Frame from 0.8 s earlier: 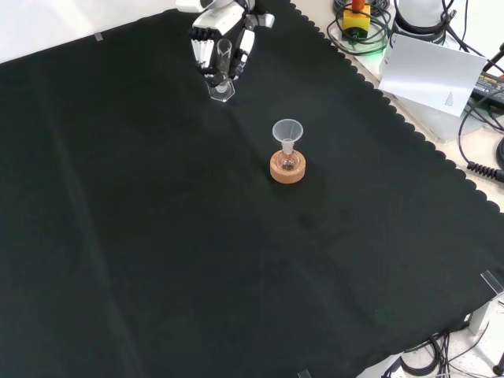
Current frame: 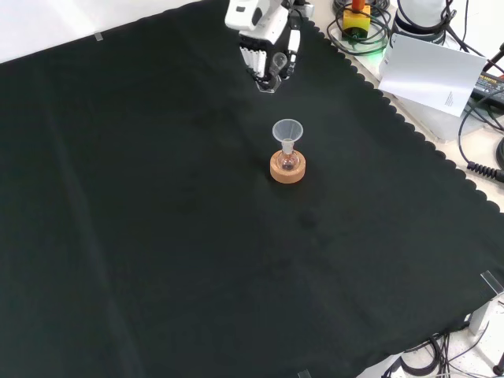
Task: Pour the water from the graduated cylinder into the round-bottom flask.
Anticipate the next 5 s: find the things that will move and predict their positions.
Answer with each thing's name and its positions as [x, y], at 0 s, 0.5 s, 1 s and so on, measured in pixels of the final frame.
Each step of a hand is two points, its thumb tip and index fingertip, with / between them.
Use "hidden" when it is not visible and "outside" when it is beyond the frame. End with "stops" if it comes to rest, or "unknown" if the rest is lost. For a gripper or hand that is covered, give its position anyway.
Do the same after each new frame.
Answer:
clear graduated cylinder: [272, 72] [278, 78] [278, 79] [278, 84] [280, 87] stops
white five-fingered robot hand: [285, 76]/[269, 84] [291, 81]/[273, 93] [292, 82]/[272, 96] [292, 87]/[272, 102] [292, 90]/[274, 107] [291, 91]/[273, 106] stops

